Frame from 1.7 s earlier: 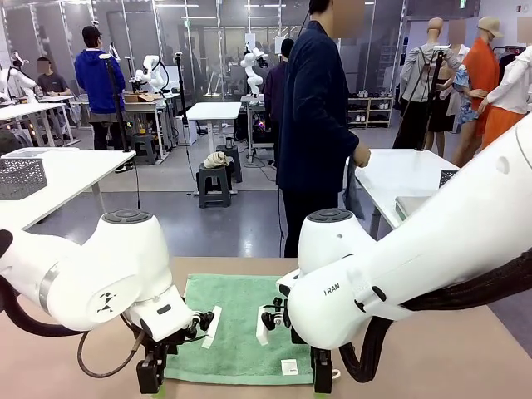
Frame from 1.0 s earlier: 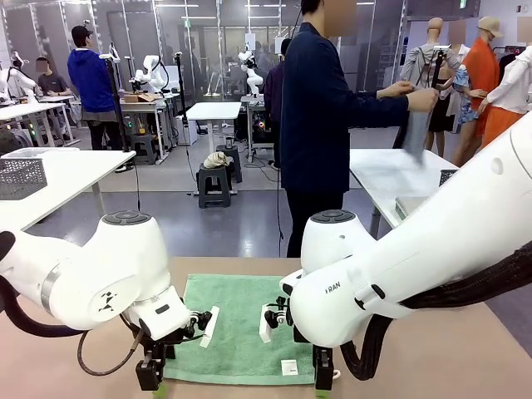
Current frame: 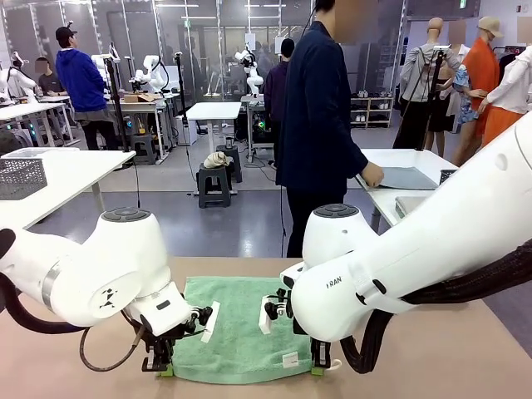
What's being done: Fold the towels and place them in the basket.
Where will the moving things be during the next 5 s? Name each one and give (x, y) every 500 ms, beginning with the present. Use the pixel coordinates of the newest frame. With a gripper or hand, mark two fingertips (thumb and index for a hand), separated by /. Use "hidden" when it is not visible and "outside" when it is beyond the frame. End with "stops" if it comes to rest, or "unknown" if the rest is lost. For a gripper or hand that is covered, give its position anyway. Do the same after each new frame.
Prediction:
green towel: (244, 329) (244, 320) (244, 312) (245, 306) (246, 302) (247, 297) stops
grey towel: (400, 178) (398, 178) (396, 178) hidden hidden hidden (380, 177) (382, 175) hidden hidden hidden
hand on the left: (382, 176)/(377, 185) (392, 169)/(388, 178) (402, 163)/(399, 171) outside outside outside (383, 168)/(383, 175) outside outside outside outside
robot's left gripper: (169, 377)/(169, 376) (169, 356)/(169, 355) (178, 324)/(178, 323) (189, 291)/(190, 290) (197, 283)/(197, 282) (194, 285)/(194, 284) (193, 287)/(193, 282) (193, 279)/(190, 267) (181, 269)/(181, 249) (150, 262)/(156, 244) (132, 267)/(140, 249)
robot's right gripper: (316, 372)/(316, 375) (315, 361)/(315, 364) (315, 320)/(315, 323) (307, 289)/(306, 291) (310, 278)/(309, 280) (310, 275)/(310, 277) (308, 274)/(306, 283) (309, 257)/(306, 279) (316, 258)/(308, 278) (319, 269)/(297, 280) (300, 269)/(272, 265)

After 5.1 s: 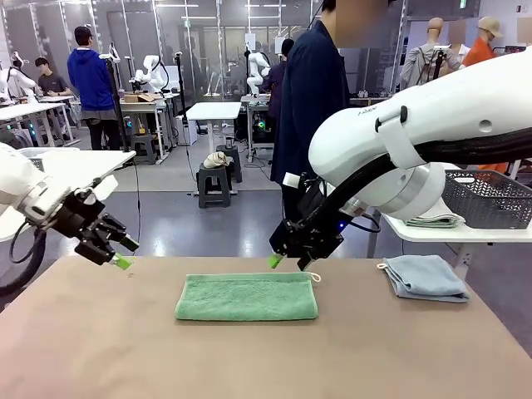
green towel: (247, 297) (247, 297) (247, 297) (247, 297) (247, 297) (247, 297) (247, 297) (247, 297) (251, 297) (256, 297) (269, 296)
hand on the left: outside outside outside outside (381, 165)/(380, 172) (377, 167)/(375, 175) (399, 155)/(402, 161) outside outside outside outside
robot's left gripper: (127, 268)/(137, 250) (116, 270)/(126, 254) stops
robot's right gripper: (298, 268)/(270, 264) (299, 270)/(271, 266) (306, 277)/(276, 271) (324, 295)/(294, 291) (329, 287)/(301, 284) (323, 293)/(296, 289) (314, 298)/(296, 296) (316, 300)/(300, 298) (309, 299)/(305, 299) (309, 298)/(308, 298) (327, 296)/(326, 296)

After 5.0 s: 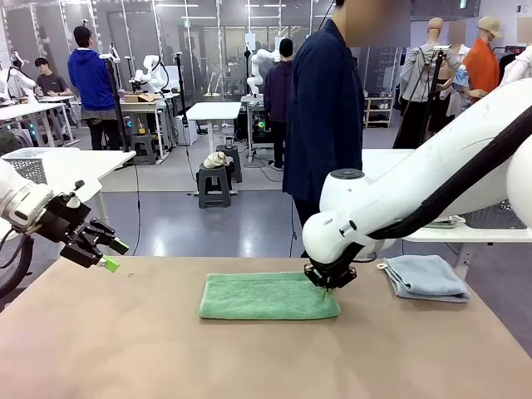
green towel: (269, 296) (288, 295) (275, 293) (266, 294) (257, 295) (250, 298) stops
grey towel: hidden hidden (429, 208) (421, 207) (413, 205) hidden hidden hidden hidden hidden hidden
hand on the left: outside outside (372, 228)/(369, 236) (400, 221)/(399, 231) (427, 214)/(430, 226) outside outside outside outside outside outside
robot's right gripper: (327, 296)/(326, 296) (343, 279)/(342, 279) (312, 261)/(311, 261) (267, 269)/(266, 269) (245, 280)/(244, 280) (233, 284)/(231, 284) (236, 288)/(223, 285) (239, 278)/(217, 272) (282, 277)/(256, 272) (300, 284)/(272, 279) (300, 283)/(272, 278)

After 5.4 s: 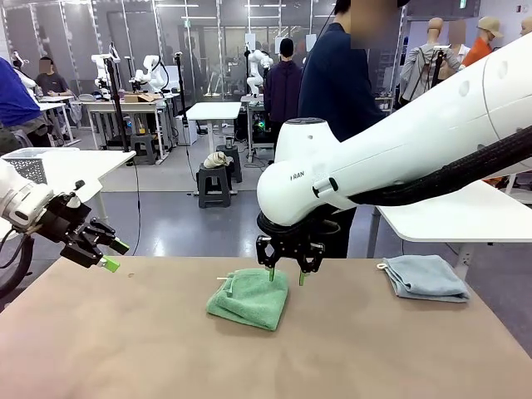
green towel: (250, 299) (250, 299) (250, 299) (250, 299) (250, 299) (250, 299) (250, 299) (250, 299) (250, 299) (253, 298) (273, 291)
hand on the left: outside outside outside outside outside outside outside (277, 220)/(271, 227) (223, 224)/(218, 229) (212, 222)/(209, 228) (229, 224)/(226, 229)
hand on the right: outside outside (388, 147)/(396, 145) (391, 144)/(398, 142) outside outside outside (347, 198)/(350, 204) outside (296, 219)/(299, 227) outside
robot's right gripper: (299, 283)/(272, 278) (299, 290)/(272, 284) (292, 306)/(267, 298) (294, 307)/(271, 296) (293, 306)/(271, 295) (292, 305)/(270, 294) (285, 303)/(275, 298) (280, 300)/(280, 300) (280, 299)/(279, 299) (280, 300)/(280, 300) (303, 284)/(302, 284)

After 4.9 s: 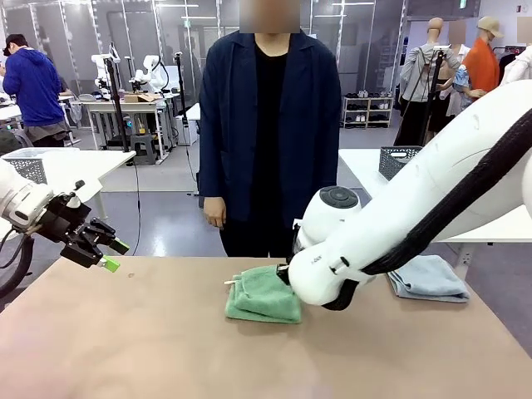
green towel: (264, 295) (309, 275) (364, 263) (381, 258) (397, 252) (410, 249) (417, 248) (422, 247) (423, 251) (426, 258) (429, 265)
hand on the left: (224, 223)/(221, 229) (249, 227)/(246, 233) (248, 229)/(245, 236) (236, 231)/(233, 238) (224, 232)/(222, 240) (218, 233)/(215, 240) (219, 231)/(216, 238) (222, 229)/(219, 236) (226, 228)/(223, 236) stops
hand on the right: outside (328, 226)/(331, 233) (329, 228)/(332, 234) (319, 229)/(321, 235) (308, 230)/(311, 237) (302, 231)/(305, 238) (303, 231)/(306, 238) (305, 231)/(308, 237) (308, 231)/(311, 237) stops
robot's right gripper: (296, 291)/(295, 291) (333, 258)/(333, 258) (376, 240)/(376, 240) (409, 224)/(408, 224) (414, 219)/(414, 219) (426, 223)/(426, 223) (435, 225)/(434, 225) (440, 224)/(439, 224) (440, 227)/(439, 227) (454, 250)/(453, 250) (460, 257)/(451, 255)

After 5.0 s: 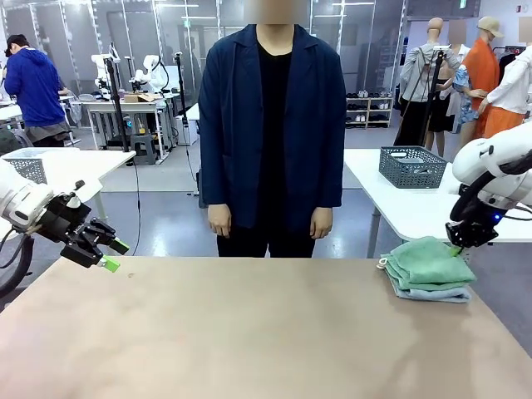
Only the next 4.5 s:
green towel: (429, 265) (429, 268) (429, 268) (429, 268) (429, 268) (429, 268) (429, 268) (416, 261) (384, 232) (355, 183)
light blue towel: (426, 279) (426, 279) (426, 279) (426, 279) (426, 279) (426, 279) (426, 279) (416, 272) (389, 241) (356, 191)
hand on the left: (229, 230)/(227, 238) (229, 231)/(226, 239) (234, 231)/(230, 239) (242, 230)/(239, 238) (251, 230)/(248, 237) (253, 228)/(250, 236) (249, 224)/(245, 231) (238, 221)/(235, 227) (262, 216)/(259, 224) (333, 197)/(331, 210)
hand on the right: (312, 232)/(314, 239) (312, 233)/(315, 239) (318, 232)/(321, 238) (328, 235)/(331, 240) (337, 237)/(341, 243) (345, 236)/(348, 243) (384, 244)/(395, 251) (418, 249)/(437, 254) (374, 217)/(388, 220) (335, 171)/(351, 170)
robot's right gripper: (460, 257)/(451, 255) (479, 238)/(456, 234) (506, 187)/(477, 182) outside/(513, 146) outside/(515, 147) stops

